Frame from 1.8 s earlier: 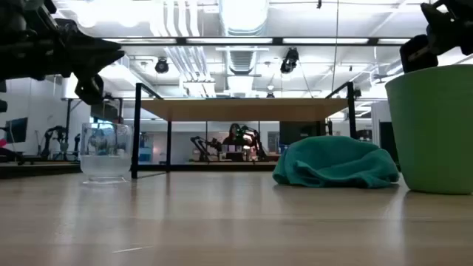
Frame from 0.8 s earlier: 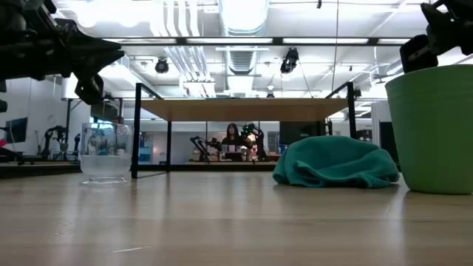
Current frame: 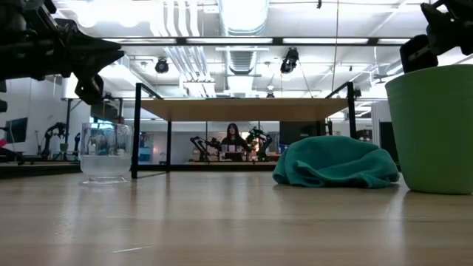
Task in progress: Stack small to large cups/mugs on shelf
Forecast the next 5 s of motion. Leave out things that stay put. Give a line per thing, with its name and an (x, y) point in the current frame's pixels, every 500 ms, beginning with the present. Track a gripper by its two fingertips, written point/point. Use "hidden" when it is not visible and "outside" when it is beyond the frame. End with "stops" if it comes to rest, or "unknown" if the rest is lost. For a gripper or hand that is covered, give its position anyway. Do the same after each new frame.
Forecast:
clear glass cup: (106, 152) (106, 152) (106, 152) (106, 152) (106, 152) (106, 152) (106, 152) (106, 152) (106, 152) (106, 152) (142, 100)
robot's left gripper: (122, 58)/(120, 54) (122, 58)/(120, 54) (122, 58)/(120, 53) (115, 19)/(112, 14) (116, 26)/(115, 21) (112, 47)/(111, 41) (104, 63)/(102, 57) (107, 94)/(104, 90) (107, 117)/(105, 114) (103, 132)/(101, 131) (130, 81)/(130, 81)
robot's right gripper: outside/(426, 3) (410, 12)/(401, 20) (399, 13)/(392, 22) (399, 7)/(393, 16) stops

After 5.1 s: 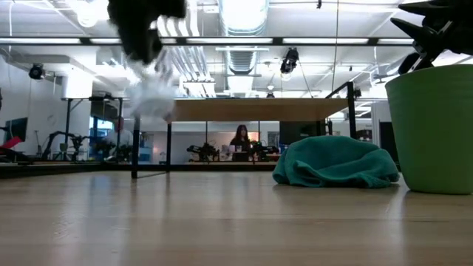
clear glass cup: (152, 87) (169, 70) (180, 64) (178, 73) (179, 78) (181, 69) (175, 69) (177, 76) stops
robot's left gripper: (146, 56)/(146, 56) (166, 21)/(166, 21) (165, 56)/(165, 56) (165, 65)/(165, 65) (168, 77)/(168, 77) (171, 60)/(171, 60) (163, 54)/(163, 54) (168, 71)/(168, 71) (167, 70)/(167, 70) (168, 71)/(166, 70) (172, 61)/(167, 58)

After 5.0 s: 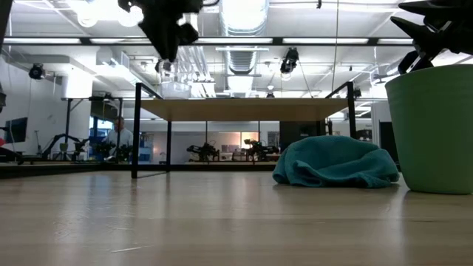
robot's left gripper: (172, 61)/(167, 58) (179, 9)/(175, 4) outside outside outside outside outside outside outside outside outside
robot's right gripper: (399, 7)/(393, 16) (399, 7)/(393, 16) outside/(395, 8) outside outside outside outside (399, 38)/(396, 45) (419, 69)/(413, 75) (426, 79)/(421, 84) (439, 108)/(433, 110)

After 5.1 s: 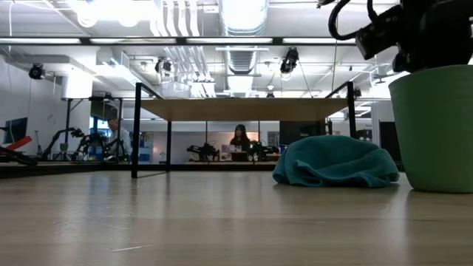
large green cup: (441, 129) (395, 65) (327, 34) (336, 28) (392, 37) (428, 76) (462, 116) (461, 124) stops
robot's right gripper: (439, 110)/(435, 111) (384, 52)/(384, 52) (330, 27)/(330, 27) (335, 28)/(335, 28) (383, 26)/(383, 26) (414, 64)/(414, 64) (459, 98)/(459, 98) (447, 91)/(445, 93) (448, 85)/(440, 95) (409, 42)/(401, 58) outside/(352, 12)

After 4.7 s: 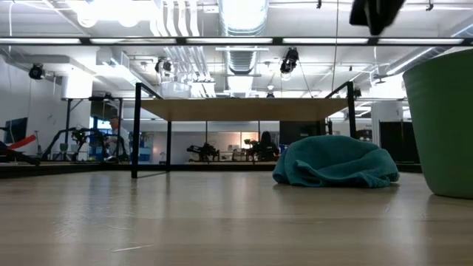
yellow mug: hidden hidden hidden hidden hidden hidden hidden (1, 89) (165, 72) (221, 51) (229, 37)
robot's left gripper: outside outside outside outside outside outside outside outside (188, 20)/(188, 20) (235, 13)/(235, 13) (233, 13)/(233, 13)
robot's right gripper: (380, 15)/(373, 34) outside/(348, 13) (341, 5)/(338, 21) (335, 10)/(333, 25) (330, 7)/(329, 22) (329, 6)/(327, 21) (328, 6)/(327, 20) (324, 9)/(323, 23) (319, 14)/(319, 26) (316, 17)/(316, 28) (309, 19)/(310, 29)

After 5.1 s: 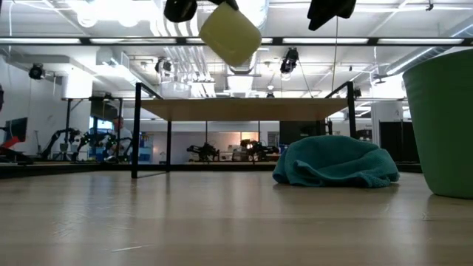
yellow mug: (230, 34) (217, 26) (229, 46) (225, 55) (222, 64) (225, 70) (231, 74) (233, 75) stops
robot's left gripper: (234, 8)/(234, 8) outside (234, 23)/(234, 23) (230, 36)/(230, 36) (227, 44)/(227, 44) (237, 47)/(237, 47) (241, 58)/(241, 58) (239, 58)/(239, 58) (239, 55)/(239, 55) stops
robot's right gripper: (309, 19)/(310, 29) (311, 20)/(309, 29) (312, 1)/(313, 9) outside/(316, 3) (315, 6)/(315, 14) (315, 6)/(315, 13) (315, 7)/(316, 14) (315, 7)/(316, 14) (296, 44)/(296, 47) (279, 51)/(281, 54) (263, 74)/(265, 76)

